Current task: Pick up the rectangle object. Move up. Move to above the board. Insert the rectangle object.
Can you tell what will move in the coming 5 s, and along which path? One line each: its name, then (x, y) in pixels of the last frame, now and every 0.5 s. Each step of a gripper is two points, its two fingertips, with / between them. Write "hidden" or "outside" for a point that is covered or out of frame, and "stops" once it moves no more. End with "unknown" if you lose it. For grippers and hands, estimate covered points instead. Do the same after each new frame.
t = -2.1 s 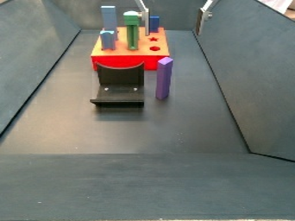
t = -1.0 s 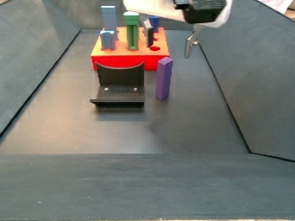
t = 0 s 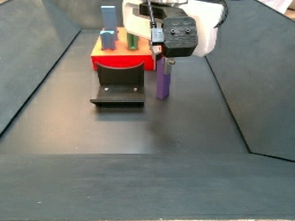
purple rectangular block: (164, 78) (163, 76) (162, 74) (162, 64) (156, 41) (148, 15) (154, 4) hidden hidden hidden hidden
gripper: (156, 68)/(168, 73) (155, 66)/(167, 71) (154, 65)/(166, 70) (154, 53)/(167, 58) (147, 29)/(162, 33) outside outside outside outside outside outside

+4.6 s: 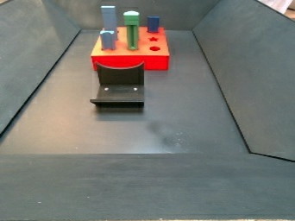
purple rectangular block: hidden hidden hidden hidden hidden hidden (137, 1) (130, 1) (122, 3) (117, 7) (114, 11)

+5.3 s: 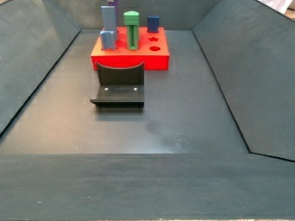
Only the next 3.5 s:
purple rectangular block: (113, 12) (112, 11) (111, 13) (113, 14) (114, 16) (115, 19) (116, 24) (117, 29)
gripper: outside/(110, 0) outside outside/(107, 1) (110, 1)/(110, 4) (112, 5)/(111, 9) (112, 8)/(111, 11) (111, 16)/(110, 19) (115, 23)/(113, 26)

